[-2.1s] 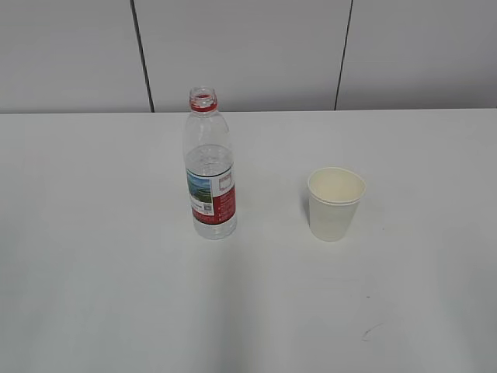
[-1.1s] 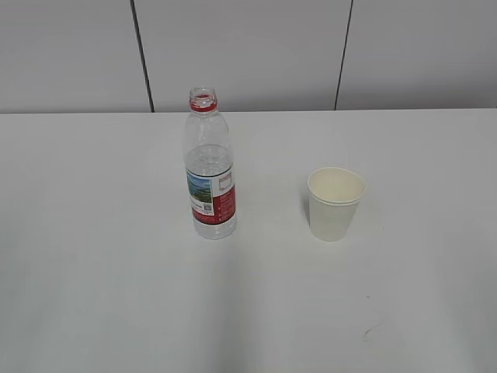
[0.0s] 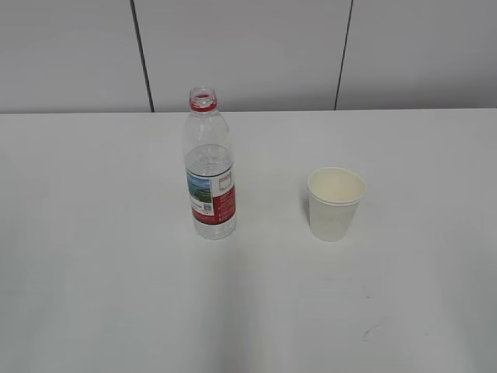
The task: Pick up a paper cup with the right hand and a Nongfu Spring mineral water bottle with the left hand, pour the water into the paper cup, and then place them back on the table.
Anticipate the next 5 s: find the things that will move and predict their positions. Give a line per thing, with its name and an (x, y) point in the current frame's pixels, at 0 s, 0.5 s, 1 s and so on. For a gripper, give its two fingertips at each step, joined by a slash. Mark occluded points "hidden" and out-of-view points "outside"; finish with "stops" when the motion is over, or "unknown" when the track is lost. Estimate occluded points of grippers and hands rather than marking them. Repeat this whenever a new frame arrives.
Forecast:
robot's left gripper: outside outside outside outside outside outside outside outside outside outside outside/(18, 123)
robot's right gripper: outside outside outside outside outside outside outside outside outside outside (491, 185)/outside

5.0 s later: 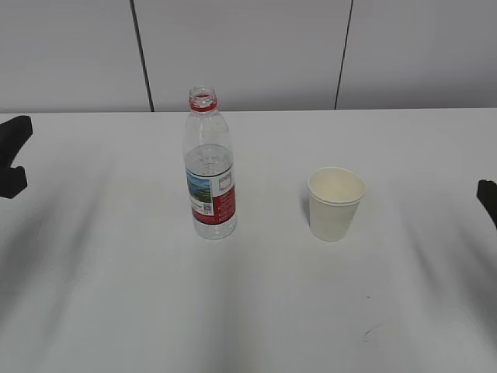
white paper cup: (335, 203) (335, 203) (335, 203) (335, 203) (335, 203) (332, 203) (328, 202) (328, 196) (329, 191) (329, 185) (330, 178)
robot's left gripper: outside/(19, 124) outside/(23, 135) (16, 158)/(48, 167) (60, 194)/(88, 204) (68, 200)/(94, 210) (68, 196)/(95, 206) (73, 188)/(101, 199) (108, 188)/(141, 205) (160, 185)/(188, 201) (204, 187)/(231, 204) (207, 193)/(228, 205)
robot's right gripper: (487, 186)/outside (453, 192)/outside (414, 210)/(455, 193) (376, 230)/(407, 211) (349, 223)/(378, 201) (310, 224)/(338, 200) (313, 221)/(333, 204) (312, 207)/(332, 191) (312, 203)/(332, 187) (312, 203)/(332, 187) (313, 191)/(333, 176)

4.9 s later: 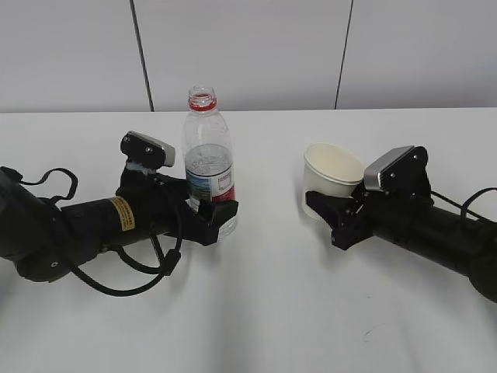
clear water bottle with red label: (210, 169) (207, 166) (200, 141) (200, 120) (201, 101) (198, 102) (193, 106) (190, 108) (186, 110) (183, 111) (183, 113)
white paper cup: (330, 181) (328, 168) (325, 183) (310, 180) (305, 156) (294, 157) (284, 165) (278, 175) (271, 185) (269, 189) (266, 190)
robot's left gripper: (204, 191)/(229, 206) (206, 193)/(223, 203) (193, 172)/(211, 185) (181, 144)/(197, 159) (176, 113)/(190, 132) (172, 110)/(182, 132) (166, 107)/(174, 131) (155, 102)/(160, 127) (157, 99)/(160, 124) (155, 92)/(155, 117) (158, 89)/(156, 114)
robot's right gripper: (312, 197)/(332, 183) (310, 185)/(329, 170) (308, 201)/(326, 186) (296, 200)/(311, 184) (292, 171)/(307, 156) (285, 184)/(298, 168) (266, 188)/(278, 171) (266, 196)/(277, 179) (262, 205)/(272, 188) (261, 208)/(270, 190) (257, 210)/(267, 192)

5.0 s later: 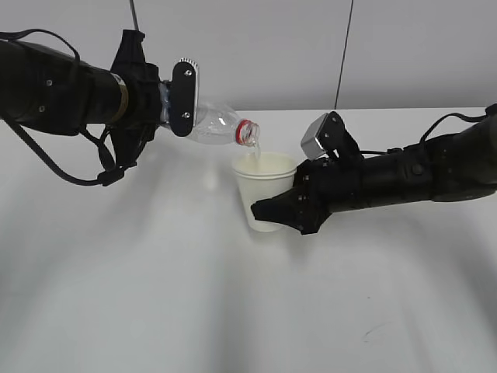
robot's left gripper: (158, 89)/(156, 114) (165, 86)/(162, 112) (163, 85)/(160, 111) (163, 85)/(160, 111) (163, 85)/(160, 110) (162, 85)/(159, 110) (159, 83)/(155, 108) (159, 83)/(155, 108) (158, 82)/(154, 107) stops

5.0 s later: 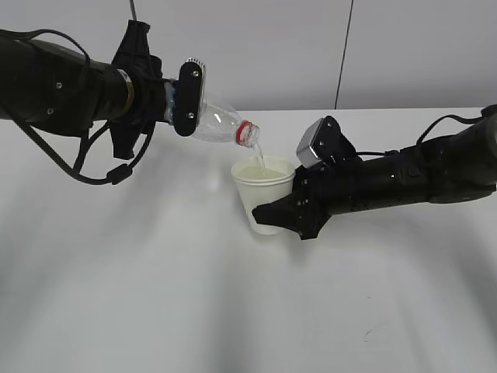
clear water bottle with red label: (186, 110) (192, 100) (179, 79) (184, 97) (196, 108) (212, 122) (217, 145) (221, 158) (226, 161) (230, 163) (230, 163)
white paper cup: (265, 194) (275, 168) (292, 122) (310, 115) (317, 125) (314, 141) (318, 153) (317, 158) stops
robot's left gripper: (156, 79)/(153, 104) (160, 90)/(165, 115) (162, 106)/(179, 119) (180, 125)/(196, 134) (200, 138)/(213, 147) (217, 147)/(228, 158) (222, 170)/(230, 184) (223, 180)/(231, 196) (233, 187)/(242, 204) (221, 197)/(231, 220) (180, 191)/(185, 218)
robot's right gripper: (258, 215)/(267, 195) (267, 186)/(278, 168) (277, 140)/(294, 126) (294, 134)/(313, 123) (306, 147)/(324, 136) (300, 156)/(318, 144) (304, 166)/(322, 156) (303, 171)/(321, 159) (302, 172)/(320, 159) (306, 181)/(334, 166) (347, 181)/(377, 171)

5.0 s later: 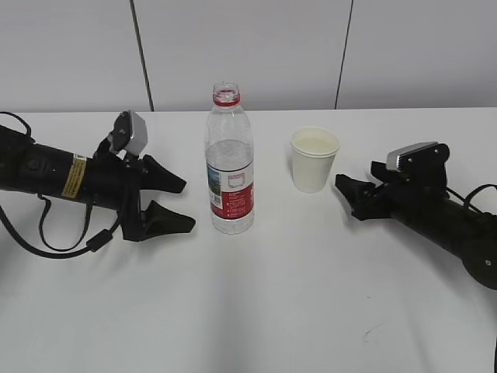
robot's left gripper: (184, 192)/(189, 219) (120, 161)/(140, 177) (64, 154)/(96, 161) outside/(29, 150) outside/(25, 172) outside/(41, 152) outside/(33, 113) outside outside outside outside
robot's right gripper: (343, 181)/(373, 171) (378, 171)/(410, 166) (398, 167)/(433, 165) (417, 155)/(454, 155) (443, 162)/(483, 161) (448, 171)/(489, 167) (454, 157)/(495, 154) (494, 92)/outside outside outside outside

